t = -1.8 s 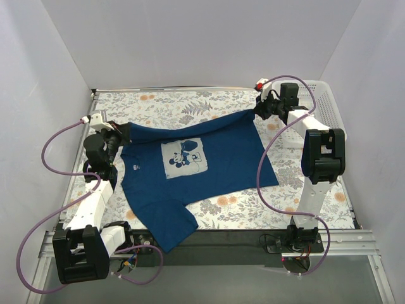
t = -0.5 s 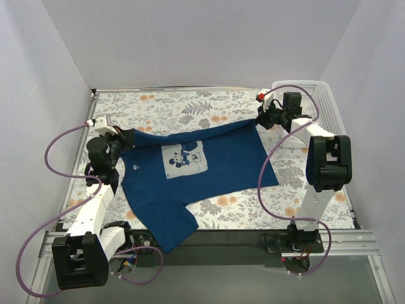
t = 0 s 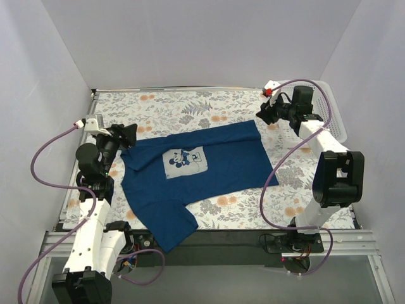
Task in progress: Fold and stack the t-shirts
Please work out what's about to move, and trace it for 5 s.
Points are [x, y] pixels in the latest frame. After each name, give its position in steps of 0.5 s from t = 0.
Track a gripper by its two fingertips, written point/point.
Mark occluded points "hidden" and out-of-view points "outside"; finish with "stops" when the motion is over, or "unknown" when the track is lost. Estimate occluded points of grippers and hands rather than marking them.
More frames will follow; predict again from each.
robot's left gripper: [123, 124]/[135, 123] [131, 135]/[142, 130] [139, 149]/[150, 145] [146, 153]/[149, 152] [136, 149]/[145, 146] [140, 152]/[143, 151] [144, 147]/[146, 147] [156, 170]/[165, 167] [144, 157]/[159, 153] [140, 154]/[154, 150] [148, 157]/[154, 156]
robot's right gripper: [256, 114]/[262, 107] [247, 127]/[251, 122] [243, 137]/[246, 132] [243, 139]/[246, 134] [246, 138]/[249, 133] stops

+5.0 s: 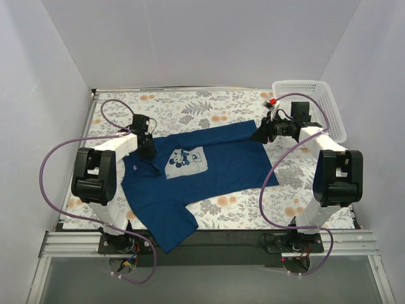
robot's left gripper: [149, 157]/[154, 156] [156, 154]/[158, 154] [172, 161]/[174, 161] [172, 167]/[185, 163] [151, 163]/[165, 157] [141, 162]/[158, 151] [133, 176]/[147, 156] [121, 153]/[137, 142] [112, 150]/[130, 142] [112, 151]/[131, 144] [120, 146]/[141, 144]
robot's right gripper: [249, 138]/[253, 134] [249, 138]/[253, 134] [253, 137]/[256, 133] [253, 136]/[257, 133] [254, 136]/[258, 133] [252, 145]/[256, 138] [242, 197]/[238, 184] [203, 237]/[194, 229] [185, 245]/[178, 237] [180, 243]/[179, 241] [179, 217]/[179, 216]

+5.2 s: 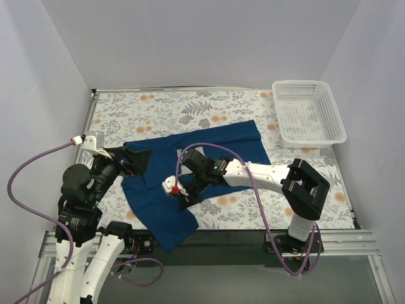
robot's left gripper: [129, 146]/[151, 148] [121, 147]/[145, 150] [120, 149]/[144, 150] [128, 147]/[153, 157] [160, 162]/[172, 186] [167, 183]/[172, 207] [163, 183]/[167, 205] [167, 184]/[169, 196] [168, 189]/[169, 193] [168, 192]/[168, 194] [167, 193]/[167, 196]
robot's right gripper: [180, 212]/[179, 210] [183, 245]/[176, 237] [181, 240]/[179, 238] [177, 222]/[176, 221] [180, 198]/[179, 198] [178, 193]/[178, 192] [177, 192]/[177, 191] [177, 192]/[176, 192] [176, 192]/[176, 191] [194, 181]/[192, 173] [263, 185]/[261, 175]

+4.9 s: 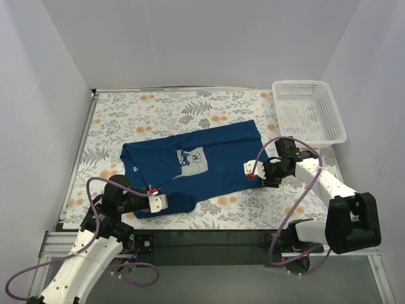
navy blue printed t-shirt: [193, 168] [193, 168] [193, 168] [194, 165] [194, 163] [194, 160] [195, 157] stops
robot's left gripper: [167, 193]/[168, 196] [166, 193]/[167, 196] [165, 193]/[165, 196] [160, 180]/[161, 183] [154, 164]/[155, 167] [152, 151]/[154, 153] [151, 139]/[153, 140] [150, 133]/[151, 135] stops
robot's right gripper: [261, 186]/[260, 175] [270, 186]/[268, 178] [271, 187]/[270, 182] [268, 174]/[268, 173] [262, 160]/[262, 159] [262, 157]/[262, 156] [261, 152]/[262, 151] stops

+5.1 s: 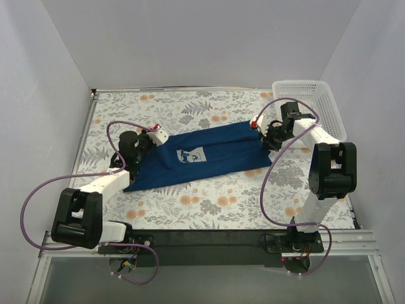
robot's left gripper: [151, 132]/[152, 134] [149, 134]/[150, 136] [148, 134]/[150, 136] [148, 134]/[150, 136] [148, 134]/[150, 136] [142, 126]/[150, 132] [112, 124]/[136, 126] [113, 148]/[136, 147] stops
robot's right gripper: [263, 149]/[263, 148] [263, 149]/[263, 148] [263, 149]/[263, 148] [263, 149]/[263, 148] [264, 154]/[264, 153] [259, 153]/[261, 146] [192, 140]/[194, 134] [168, 146]/[172, 143] [166, 149]/[170, 147] [167, 146]/[167, 146] [171, 138]/[172, 138]

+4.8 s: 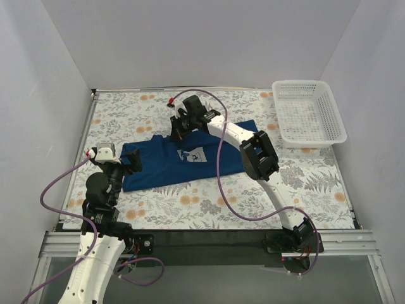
navy blue printed t-shirt: [195, 156] [195, 156] [195, 156] [195, 156] [195, 156] [195, 156] [193, 154] [186, 148] [183, 144] stops
robot's left gripper: [114, 149]/[137, 148] [115, 149]/[137, 148] [116, 150]/[138, 147] [131, 167]/[150, 157] [122, 163]/[137, 154] [122, 147]/[130, 142] [127, 144]/[129, 142] [122, 123]/[123, 122] [112, 121]/[122, 114] [109, 138]/[119, 133] [115, 149]/[124, 145]
robot's right gripper: [170, 140]/[171, 140] [174, 142]/[176, 141] [180, 135]/[185, 130] [238, 155]/[242, 147] [254, 165]/[257, 157] [249, 147]/[253, 139] [249, 136]/[254, 129] [250, 112]/[257, 107] [245, 135]/[251, 130] [242, 156]/[247, 153] [247, 153]/[252, 150]

